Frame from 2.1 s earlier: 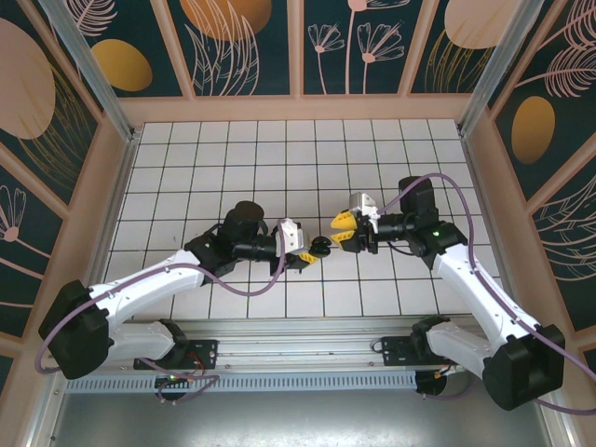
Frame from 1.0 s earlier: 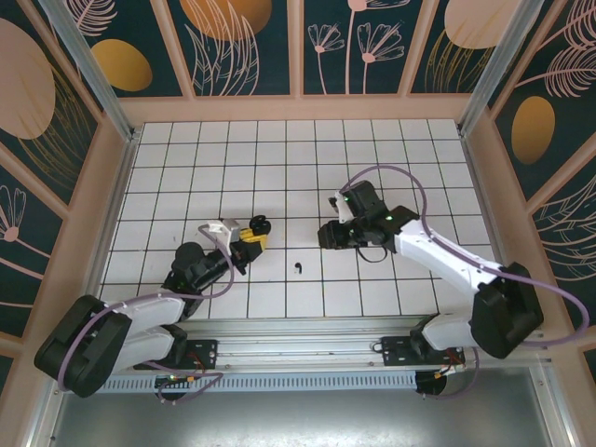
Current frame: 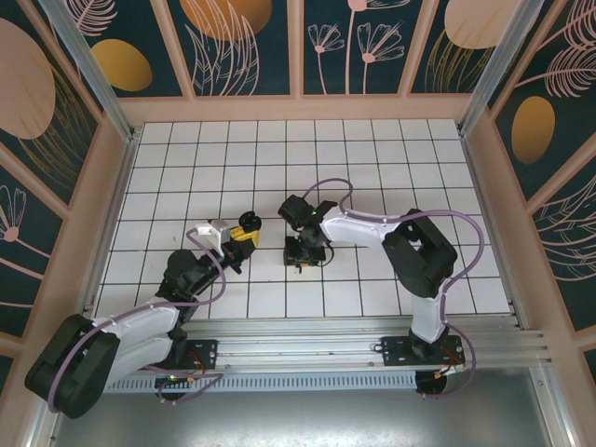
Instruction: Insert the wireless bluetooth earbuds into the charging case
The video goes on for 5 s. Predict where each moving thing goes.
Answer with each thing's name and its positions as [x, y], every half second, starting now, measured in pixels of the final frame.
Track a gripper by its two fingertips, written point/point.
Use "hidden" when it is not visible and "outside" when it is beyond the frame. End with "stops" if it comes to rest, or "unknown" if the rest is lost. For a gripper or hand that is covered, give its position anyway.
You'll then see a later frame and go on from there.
black charging case: [250, 222] [250, 222] [249, 222] [249, 222] [249, 222] [249, 222] [252, 222] [260, 223] [269, 223] [276, 222] [277, 220]
robot's left gripper: [253, 229]/[256, 232] [252, 229]/[255, 232] [251, 229]/[254, 232] [251, 229]/[254, 232] [251, 229]/[254, 232] [251, 229]/[254, 232] [252, 231]/[255, 234] [262, 232]/[264, 234] [270, 231]/[272, 234] [276, 230]/[278, 232] [278, 227]/[280, 230]
robot's right gripper: [291, 264]/[302, 264] [293, 263]/[303, 263] [295, 264]/[303, 264] [295, 266]/[305, 265] [296, 268]/[305, 267] [295, 268]/[305, 267] [298, 265]/[304, 265] [302, 246]/[307, 246] [298, 230]/[301, 230] [292, 211]/[296, 211] [285, 213]/[289, 213]

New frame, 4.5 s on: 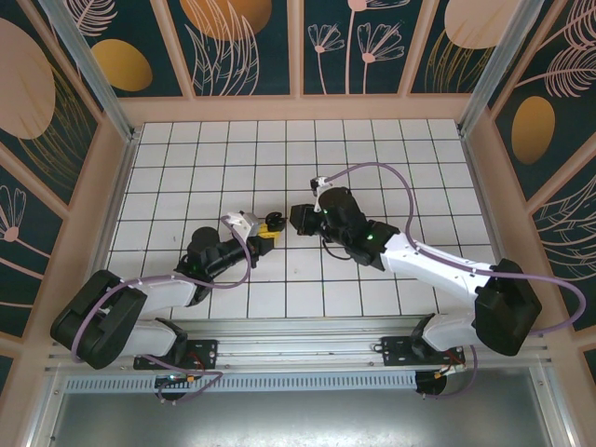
robot's right gripper: [292, 211]/[296, 211] [285, 213]/[289, 213] [281, 214]/[285, 214] [279, 215]/[285, 214] [275, 212]/[289, 208] [286, 201]/[301, 198] [279, 211]/[296, 208] [281, 210]/[299, 208] [286, 207]/[302, 207] [288, 204]/[306, 205] [302, 200]/[315, 200]

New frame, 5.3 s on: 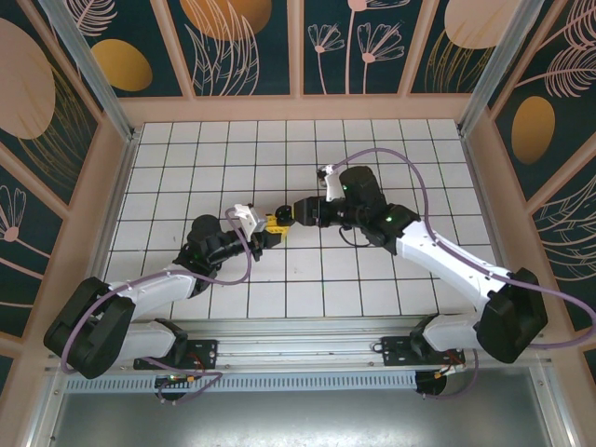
black charging case: [285, 215] [277, 209] [247, 193] [228, 190] [215, 187] [203, 188] [200, 189] [200, 189] [200, 189] [203, 189] [206, 187]
black earbud: [288, 219] [280, 213] [251, 196] [231, 192] hidden hidden hidden hidden hidden hidden hidden
black earbud: [218, 266] [218, 266] [218, 266] [218, 266] [218, 266] [217, 266] hidden hidden hidden hidden [299, 268]
robot's left gripper: [285, 223]/[287, 226] [281, 220]/[283, 224] [249, 199]/[252, 201] [229, 197]/[232, 197] [220, 194]/[223, 194] [205, 195]/[208, 195] [204, 196]/[207, 195] [203, 196]/[206, 195] [203, 196]/[206, 195] [205, 195]/[208, 194] [209, 195]/[212, 195]
robot's right gripper: [293, 210]/[306, 208] [295, 211]/[309, 209] [276, 222]/[289, 216] [251, 252]/[250, 240] [237, 272]/[233, 261] [221, 270]/[217, 260] [216, 275]/[213, 267] [218, 272]/[217, 269] [253, 271]/[253, 268] [290, 268]/[291, 265] [306, 258]/[313, 254]

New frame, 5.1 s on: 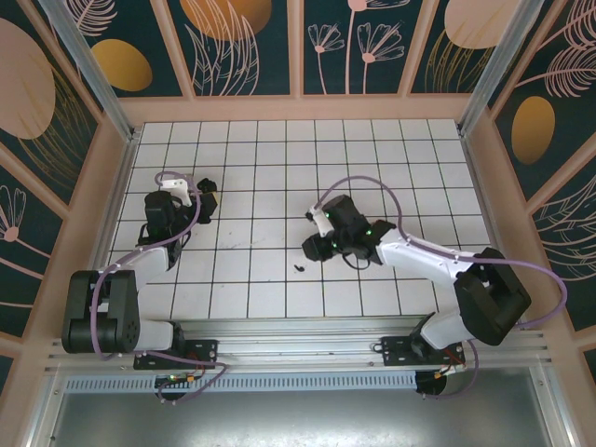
robot's right gripper: [306, 249]/[313, 245] [300, 241]/[310, 238] [287, 262]/[297, 259] [285, 267]/[295, 264] [282, 276]/[291, 273] [285, 256]/[291, 246] [302, 269]/[294, 257] [299, 276]/[291, 266] [296, 280]/[290, 272] [295, 279]/[292, 272] [297, 276]/[297, 270]

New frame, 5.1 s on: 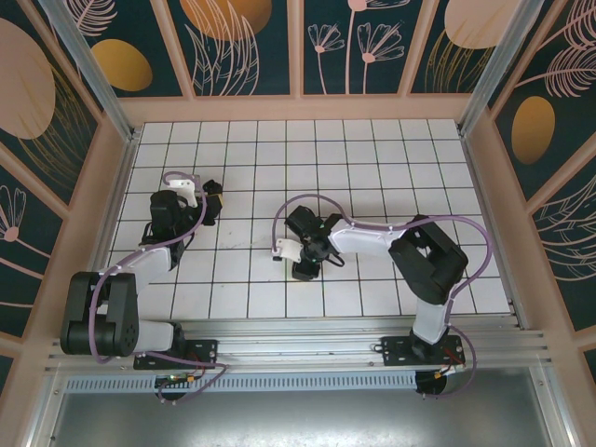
robot's right gripper: [297, 275]/[298, 269] [302, 270]/[305, 265] [303, 268]/[307, 264] [299, 264]/[305, 262] [294, 257]/[301, 257] [292, 244]/[304, 238] [303, 254]/[305, 241] [301, 252]/[297, 239] [288, 249]/[282, 236] [286, 245]/[281, 233] [288, 244]/[285, 237]

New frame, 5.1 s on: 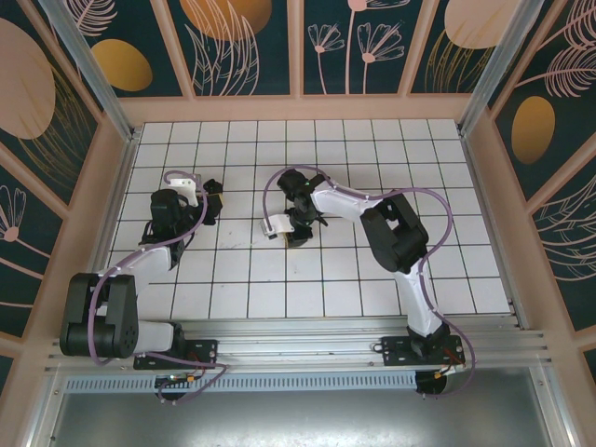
black charging case: [213, 188] [213, 188] [215, 188] [216, 188] [216, 188] [216, 188] [216, 188] [216, 188] [217, 189] [233, 188] [257, 190]
robot's left gripper: [216, 196]/[219, 196] [216, 196]/[219, 196] [217, 196]/[221, 196] [218, 196]/[221, 197] [218, 197]/[222, 197] [218, 197]/[222, 197] [219, 197]/[222, 197] [219, 196]/[222, 197] [219, 197]/[222, 197] [229, 195]/[232, 195] [264, 203]/[266, 206]
robot's right gripper: [289, 244]/[287, 238] [298, 252]/[298, 245] [298, 227]/[305, 222] [305, 240]/[314, 237] [302, 239]/[311, 235] [305, 241]/[312, 238] [307, 242]/[313, 239] [306, 240]/[314, 237] [308, 239]/[314, 236] [309, 231]/[313, 230] [305, 192]/[309, 190]

